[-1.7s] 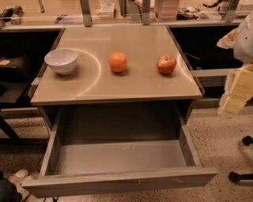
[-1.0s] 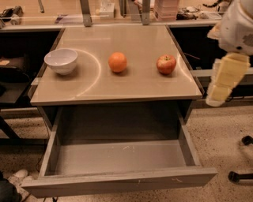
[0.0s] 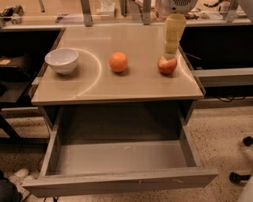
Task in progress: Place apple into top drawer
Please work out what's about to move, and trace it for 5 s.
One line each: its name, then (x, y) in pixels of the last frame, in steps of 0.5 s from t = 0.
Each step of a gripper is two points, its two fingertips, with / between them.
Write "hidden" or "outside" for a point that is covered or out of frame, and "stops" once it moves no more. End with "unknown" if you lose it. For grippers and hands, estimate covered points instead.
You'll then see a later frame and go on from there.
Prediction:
robot gripper with yellow fingers: (170, 57)/(171, 17) (169, 54)/(171, 17) (171, 51)/(174, 17) (173, 51)/(177, 19) (172, 55)/(176, 23) (170, 60)/(174, 29) (168, 67)/(172, 37) (166, 73)/(169, 43) (163, 75)/(167, 47) (164, 76)/(168, 48) (162, 79)/(166, 51)

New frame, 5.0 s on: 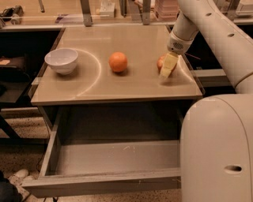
red apple: (166, 65) (167, 64) (168, 64) (171, 61) (182, 66) (191, 72) (193, 81) (193, 97) (188, 112) (182, 122) (169, 132)
robot gripper with yellow fingers: (162, 79)/(166, 51) (163, 77)/(166, 56) (164, 74)/(166, 60) (168, 71)/(169, 57) (179, 77)/(179, 61) (187, 84)/(186, 67) (189, 95)/(189, 75) (188, 114)/(188, 91) (183, 128)/(183, 106) (176, 138)/(176, 116) (164, 147)/(165, 126)

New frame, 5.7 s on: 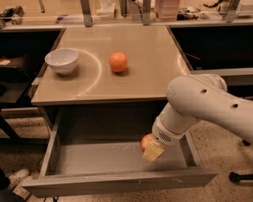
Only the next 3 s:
red apple: (153, 146) (145, 140) (140, 137) (137, 139) (136, 142) (137, 143) (138, 144)
robot gripper with yellow fingers: (147, 160)/(149, 140) (139, 153)/(141, 135) (132, 148)/(136, 133) (130, 150)/(133, 134) (130, 153)/(133, 137) (130, 154)/(133, 139) (130, 155)/(134, 140)

